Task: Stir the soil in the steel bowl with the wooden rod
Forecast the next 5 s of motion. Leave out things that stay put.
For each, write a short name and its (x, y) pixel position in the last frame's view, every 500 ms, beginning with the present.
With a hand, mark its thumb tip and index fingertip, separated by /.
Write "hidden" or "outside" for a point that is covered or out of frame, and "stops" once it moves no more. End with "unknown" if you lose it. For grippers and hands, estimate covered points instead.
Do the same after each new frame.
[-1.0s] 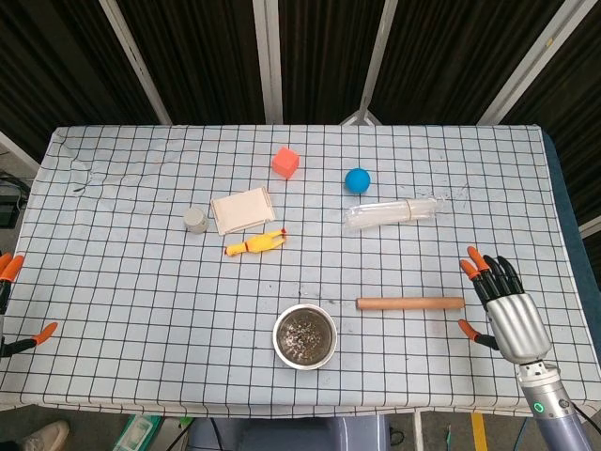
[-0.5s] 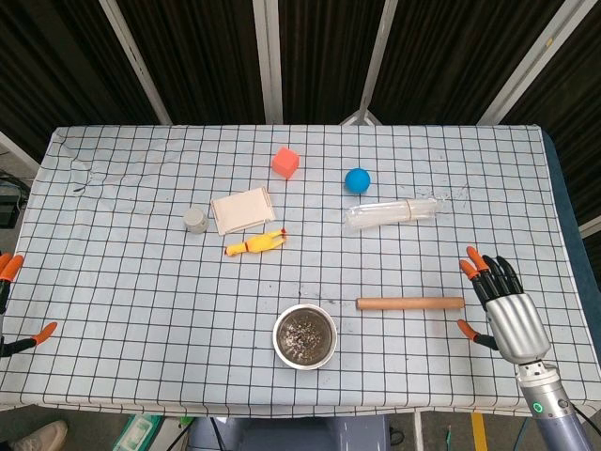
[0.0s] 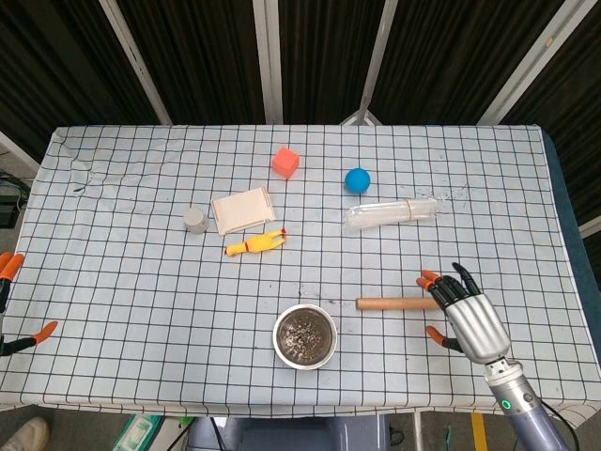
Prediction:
wooden rod: (410, 303) (410, 303) (410, 303) (410, 303) (410, 302) (410, 301) (410, 300) (405, 301) (398, 298) (389, 288) (374, 299)
right robot hand: (426, 327)/(417, 280) (380, 331)/(365, 297) (371, 317)/(362, 292) (368, 313)/(362, 294) (366, 309)/(362, 295) (367, 308)/(362, 296) (368, 308)/(363, 296) (364, 306)/(360, 294) (362, 303)/(356, 289) (359, 291)/(356, 274) (353, 294)/(353, 272)

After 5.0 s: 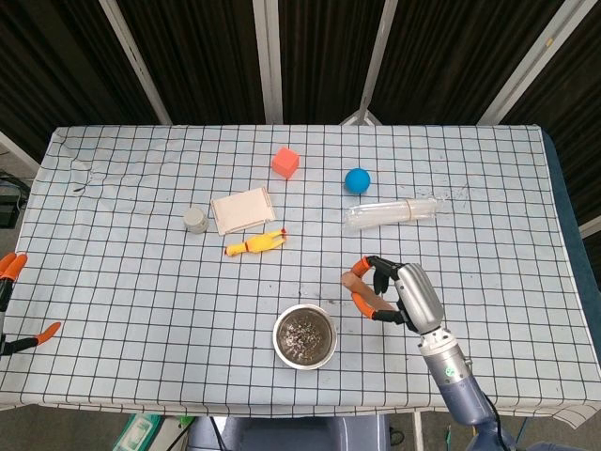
wooden rod: (374, 299) (319, 322) (298, 331) (297, 321) (296, 323) (299, 318) (303, 319) (306, 322) (305, 323) (317, 301) (408, 257)
right robot hand: (353, 294)/(353, 272) (313, 327)/(309, 303) (292, 337)/(288, 314) (288, 323)/(287, 302) (286, 324)/(285, 303) (290, 319)/(287, 298) (298, 321)/(294, 301) (300, 323)/(296, 303) (299, 325)/(296, 304) (311, 309)/(306, 288) (391, 260)/(393, 241)

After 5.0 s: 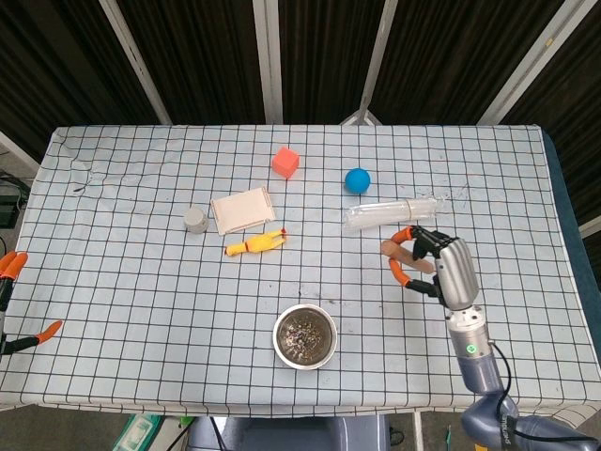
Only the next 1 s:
wooden rod: (408, 257) (439, 266) (422, 251)
right robot hand: (391, 260)/(393, 241) (420, 276)/(414, 251) (391, 309)/(377, 264)

